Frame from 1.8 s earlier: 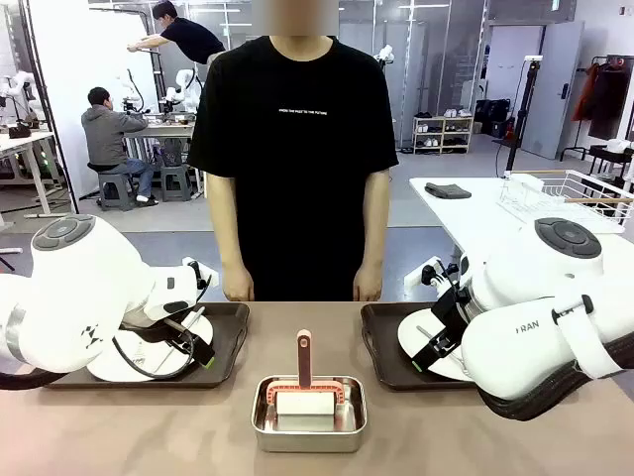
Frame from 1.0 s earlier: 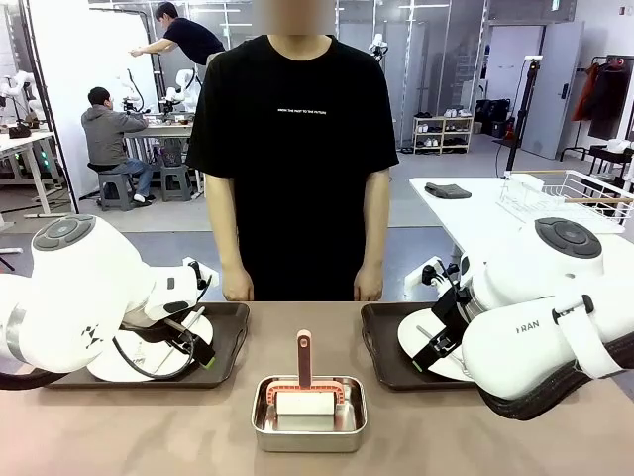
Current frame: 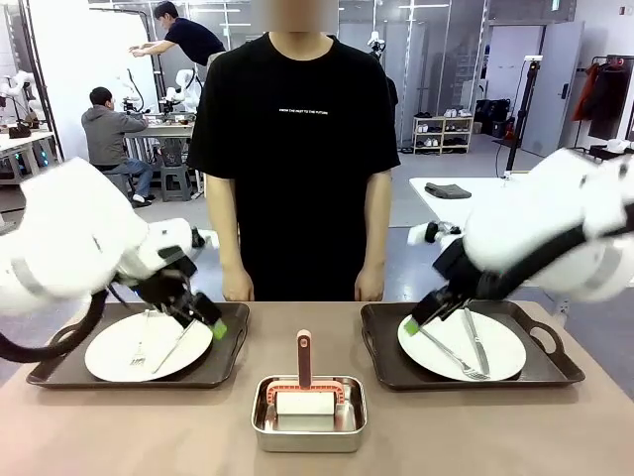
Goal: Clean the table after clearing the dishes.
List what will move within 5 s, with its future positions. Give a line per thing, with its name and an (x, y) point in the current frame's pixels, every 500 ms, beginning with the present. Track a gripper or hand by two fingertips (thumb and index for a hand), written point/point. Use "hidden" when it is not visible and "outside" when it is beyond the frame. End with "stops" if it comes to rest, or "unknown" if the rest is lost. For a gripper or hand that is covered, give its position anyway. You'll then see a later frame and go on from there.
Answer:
dark brown tray: (470, 344) (470, 344) (470, 344) (470, 344) (470, 344) (470, 344) (470, 344) (462, 341) (427, 311) (457, 246) (467, 223)
white plate: (462, 343) (462, 343) (462, 343) (462, 343) (462, 343) (462, 343) (462, 343) (456, 340) (427, 307) (456, 242) (463, 220)
silver fork: (455, 355) (455, 355) (455, 355) (455, 355) (455, 355) (455, 355) (455, 355) (450, 352) (425, 316) (456, 248) (467, 224)
silver table knife: (477, 341) (477, 341) (477, 341) (477, 341) (477, 341) (477, 341) (477, 341) (471, 337) (440, 303) (457, 237) (462, 217)
hand on the left: (252, 299)/(244, 308) (255, 299)/(247, 308) (255, 299)/(247, 308) (255, 299)/(247, 308) (256, 299)/(248, 308) (309, 292)/(303, 300) (354, 300)/(351, 311) (364, 313)/(355, 325) (340, 297)/(338, 309) (412, 261)/(404, 266) (452, 238)/(445, 243)
hand on the right: (357, 299)/(366, 307) (358, 299)/(366, 307) (358, 299)/(366, 307) (359, 299)/(367, 307) (360, 299)/(368, 307) (438, 292)/(452, 298) (494, 295)/(512, 303) (478, 295)/(493, 302) (426, 264)/(441, 269) (409, 222)/(423, 220) outside
robot's left gripper: (219, 335)/(189, 324) (146, 257)/(137, 275) (33, 257)/(41, 292) outside outside outside stops
robot's right gripper: (439, 318)/(410, 331) (470, 294)/(450, 278) (540, 288)/(529, 254) (615, 300)/(610, 259) (629, 307)/(625, 265) outside stops

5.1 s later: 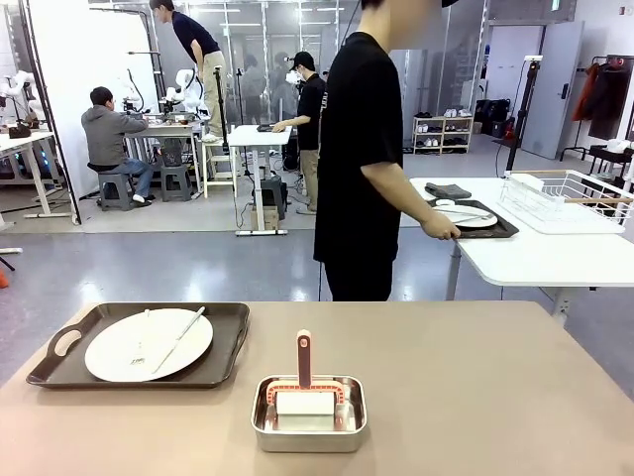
white plate: (465, 215) (477, 213) (477, 213) (477, 213) (477, 213) (477, 213) (477, 213) (477, 213) (477, 213) (477, 213) hidden
silver table knife: (463, 213) (474, 209) (475, 209) (475, 209) (475, 209) (475, 209) (475, 209) hidden hidden hidden hidden
hand on the left: (460, 233)/(453, 238) (470, 230)/(463, 235) (430, 246)/(424, 252) outside outside outside outside outside outside outside outside
hand on the right: outside outside (419, 189)/(428, 189) outside outside outside outside outside outside outside (432, 145)/(438, 144)
robot's right gripper: outside (627, 288)/(626, 250) (525, 253)/(528, 240) (451, 274)/(452, 291) (400, 306)/(404, 333) (394, 313)/(399, 342) (397, 311)/(402, 340) (356, 315)/(358, 350) (325, 323)/(322, 358) (317, 319)/(312, 354) (310, 335)/(303, 371)

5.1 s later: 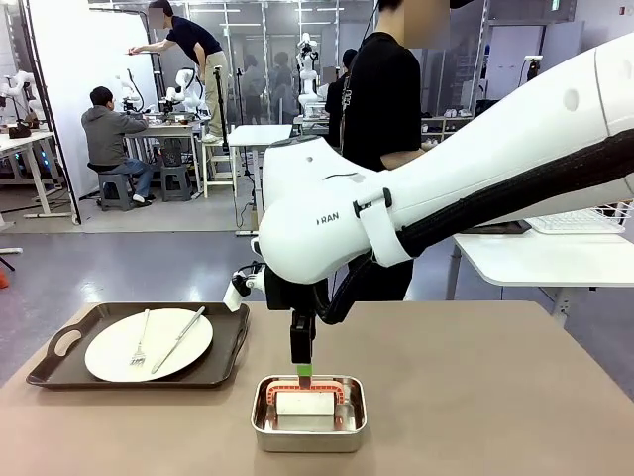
pink lint roller: (305, 387) (305, 387) (305, 387) (305, 387) (305, 387) (325, 364) (358, 327) (380, 306) (388, 309) (397, 309) (398, 315)
silver fork: hidden hidden hidden hidden hidden hidden hidden (475, 204) (463, 183) hidden hidden
hand on the right: (432, 145)/(438, 144) outside (467, 131)/(474, 131) outside outside outside outside (450, 200)/(463, 202) (448, 181)/(456, 178) outside outside
robot's right gripper: (310, 337)/(304, 373) (307, 344)/(301, 376) (305, 358)/(302, 372) (306, 361)/(304, 369) (305, 364)/(305, 365) (310, 346)/(307, 353) (345, 283)/(341, 289) (397, 278)/(391, 281) (397, 281)/(391, 284) (411, 286)/(403, 287) (409, 288)/(400, 285)

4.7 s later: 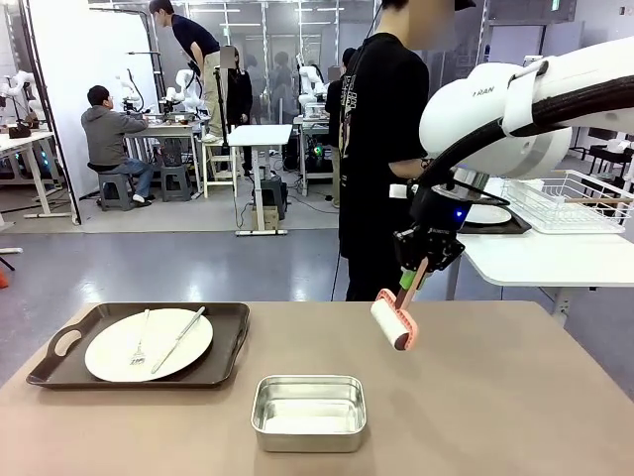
pink lint roller: (400, 309) (396, 319) (394, 330) (398, 344) (401, 349) (406, 350) (427, 351) (454, 352) (490, 353) (526, 353) (558, 351)
silver fork: hidden hidden hidden hidden (457, 152) (459, 149) (473, 139) (487, 141) (500, 157) (511, 171) (511, 171)
dark gray cloth: hidden hidden hidden (488, 167) (460, 161) (460, 164) (462, 177) (463, 185) (465, 185) (466, 185) (470, 182)
hand on the left: outside outside (485, 157)/(489, 168) (499, 158)/(498, 169) (464, 149)/(468, 159) (467, 154)/(472, 162) (466, 166)/(472, 175) (467, 174)/(471, 185) (469, 175)/(468, 191) (473, 175)/(468, 195) (480, 175)/(475, 194)
hand on the right: outside outside (441, 154)/(450, 156) (441, 153)/(449, 155) (438, 151)/(445, 151) (446, 147)/(454, 146) (463, 136)/(469, 131) (476, 137)/(481, 130) (481, 155)/(488, 149) (475, 175)/(483, 173) (446, 193)/(454, 199)
robot's right gripper: (415, 286)/(406, 286) (413, 292)/(404, 288) (414, 315)/(407, 309) (420, 331)/(413, 325) (422, 336)/(416, 330) (427, 339)/(421, 333) (447, 341)/(441, 334) (478, 342)/(473, 336) (516, 339)/(509, 334) (549, 336)/(541, 331) (586, 327)/(576, 325)

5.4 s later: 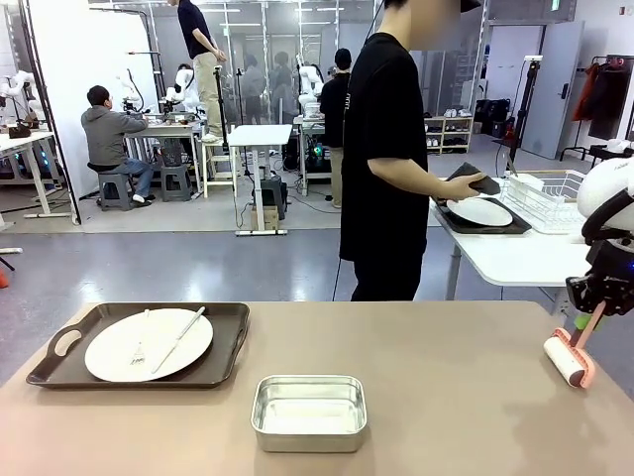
pink lint roller: (574, 350) (571, 324) (569, 311) (569, 312) (569, 312) (569, 312) (523, 282) (409, 266) (309, 321) (311, 332) (312, 343)
white plate: (479, 211) (478, 197) (472, 186) (472, 181) (474, 180) (474, 178) (477, 178) (477, 177) (478, 167) hidden hidden
dark gray cloth: (473, 181) (485, 171) (475, 181) (477, 193) (474, 175) (478, 193) (471, 178) (492, 189) (483, 178) (476, 191) (469, 203)
hand on the left: (484, 176)/(479, 193) (485, 153)/(494, 163) (483, 176)/(492, 184) (485, 183)/(493, 190) (483, 167)/(493, 176) (486, 183)/(493, 190) (472, 169)/(480, 175) (502, 179)/(510, 185) (502, 178)/(493, 187) (490, 189)/(483, 198) (477, 199)/(473, 209)
hand on the right: (448, 199)/(456, 205) (449, 185)/(456, 194) outside outside outside outside outside outside outside outside outside
robot's right gripper: (590, 326)/(580, 325) (586, 296)/(576, 295) (584, 286)/(574, 285) (585, 287)/(574, 286) (585, 287)/(574, 286) (585, 287)/(574, 286) (537, 254)/(528, 255) (429, 236)/(423, 240) (316, 287)/(313, 294) (311, 314)/(310, 323) (311, 314)/(311, 322)

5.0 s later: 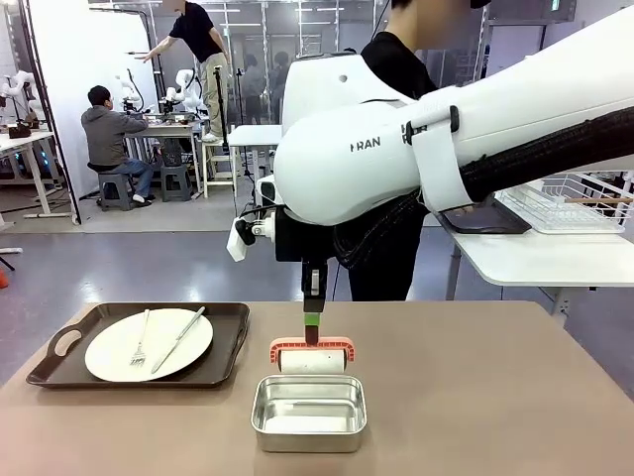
pink lint roller: (312, 343) (309, 358) (306, 374) (304, 386) stops
robot's right gripper: (311, 314)/(311, 322) (311, 321)/(310, 330) (310, 355)/(309, 364) (303, 359)/(301, 367) (307, 360)/(305, 368) (307, 360)/(306, 369) (311, 351)/(308, 378) (313, 333)/(309, 365) (316, 315)/(311, 352) stops

